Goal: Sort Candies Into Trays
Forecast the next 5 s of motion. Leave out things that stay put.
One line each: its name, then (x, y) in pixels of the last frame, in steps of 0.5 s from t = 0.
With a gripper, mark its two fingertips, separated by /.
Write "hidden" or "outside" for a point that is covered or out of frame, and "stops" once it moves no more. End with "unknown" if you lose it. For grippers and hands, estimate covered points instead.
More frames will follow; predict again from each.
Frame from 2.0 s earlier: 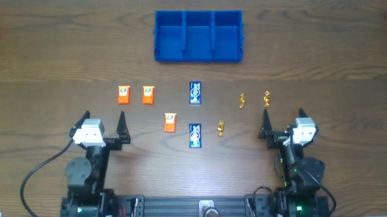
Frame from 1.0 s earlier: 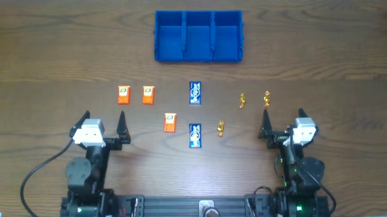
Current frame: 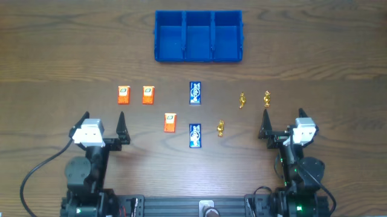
orange Tic Tac box: (124, 95) hidden hidden hidden (169, 41) (172, 42) stops
robot's left gripper: (93, 108)/(126, 111) (106, 89)/(135, 90) (121, 93)/(134, 94) (132, 43)/(142, 43) (165, 31)/(180, 32) (146, 56)/(172, 58) (141, 94)/(162, 95) (149, 94)/(157, 94) (162, 13)/(174, 14) (167, 30)/(177, 30) (160, 66)/(192, 68)

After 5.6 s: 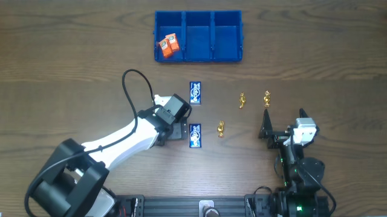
robot's left gripper: (161, 126)/(186, 126) (171, 122)/(180, 123) (166, 10)/(177, 9) (170, 31)/(180, 31) (165, 33)/(183, 33) outside (74, 96)/(113, 100) (94, 107)/(127, 111) stops
robot's right gripper: (267, 110)/(299, 109) (267, 110)/(299, 109) (267, 110)/(299, 109) (267, 110)/(299, 109) (267, 110)/(299, 109) (267, 110)/(299, 109) (267, 110)/(299, 109) (267, 110)/(299, 109) (267, 109)/(299, 108) (240, 101)/(269, 94) (178, 141)/(205, 135)

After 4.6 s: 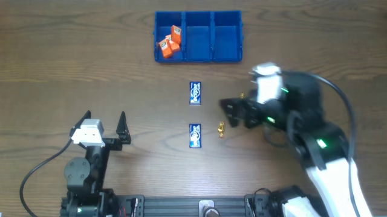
blue Eclipse gum pack: (195, 136) (195, 136) (196, 136) (195, 131) (193, 97) (199, 39) (198, 41) hidden (198, 44) stops
blue Eclipse gum pack: (195, 93) (195, 93) (195, 93) (195, 93) hidden (195, 93) (195, 93) (195, 93) (196, 84) (196, 63) (197, 42)
robot's right gripper: (222, 101)/(250, 92) (179, 143)/(207, 138) (184, 136)/(210, 134) (193, 134)/(201, 134) (184, 80)/(195, 79) (194, 26)/(204, 25) (191, 38)/(212, 36) (187, 93)/(207, 93) (192, 95)/(200, 95) (197, 10)/(207, 10) (197, 29)/(205, 29)

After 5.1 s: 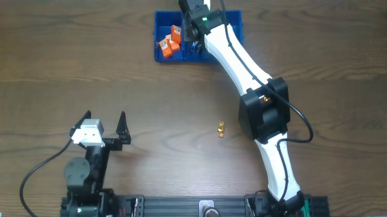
gold wrapped candy: (221, 128) (221, 128) (221, 128) hidden hidden hidden hidden hidden (220, 33) stops
robot's right gripper: (196, 29)/(204, 29) (191, 35)/(213, 34) (212, 112)/(234, 112) (211, 129)/(230, 129) (215, 130)/(227, 130) (217, 128)/(222, 128) (228, 24)/(233, 24) (223, 30)/(236, 30) (242, 103)/(254, 105) (238, 98)/(249, 99) (242, 100)/(246, 101)

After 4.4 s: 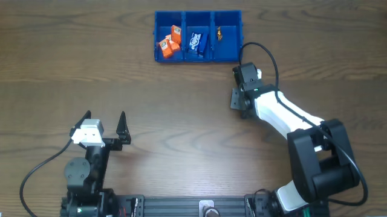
gold wrapped candy: hidden hidden (267, 99) (267, 99) (267, 99) hidden hidden hidden hidden (224, 43) (223, 43)
robot's right gripper: (238, 98)/(250, 100) (241, 98)/(245, 98) (238, 17)/(243, 17) (221, 25)/(238, 25) (257, 76)/(277, 78) (262, 94)/(279, 97) (261, 98)/(274, 100) (264, 98)/(268, 99) (236, 24)/(242, 24) (220, 23)/(241, 22) (274, 46)/(313, 48)

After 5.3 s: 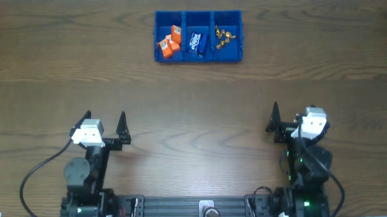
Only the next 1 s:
robot's right gripper: (276, 102)/(310, 105) (270, 109)/(303, 110) (270, 109)/(302, 110)

